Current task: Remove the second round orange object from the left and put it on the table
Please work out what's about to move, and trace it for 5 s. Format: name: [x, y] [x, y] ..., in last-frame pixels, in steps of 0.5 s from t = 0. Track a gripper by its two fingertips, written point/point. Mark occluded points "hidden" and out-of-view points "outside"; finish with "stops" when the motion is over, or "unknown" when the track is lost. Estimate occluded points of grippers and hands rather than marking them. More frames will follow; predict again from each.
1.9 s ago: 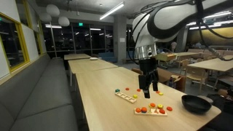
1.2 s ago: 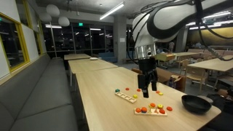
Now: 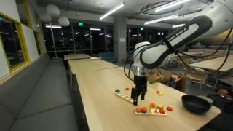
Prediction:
gripper: [142, 100]/[136, 105] [143, 102]/[137, 107] [143, 101]/[137, 106] [143, 102]/[138, 107] [144, 101]/[139, 107] [146, 101]/[140, 106] [149, 103]/[143, 109] [150, 105]/[144, 110] [150, 106]/[144, 112] stops

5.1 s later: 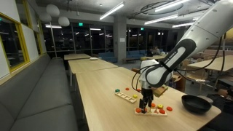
round orange piece: [144, 109] [144, 109] [144, 109] [144, 109] [144, 110] [143, 110] [141, 108] [140, 104] [136, 102] stops
gripper: [149, 107]/[144, 113] [149, 107]/[142, 112] [148, 106]/[141, 111] [148, 106]/[141, 112] [147, 108]/[141, 112] [145, 109]/[142, 111] [143, 107]/[140, 109] [141, 103]/[138, 105] [138, 101]/[134, 103] stops

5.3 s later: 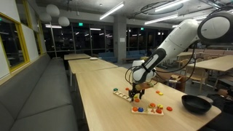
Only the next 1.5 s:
gripper: [140, 99]/[133, 101] [142, 91]/[133, 93] [146, 78]/[138, 81] [157, 69]/[150, 71]

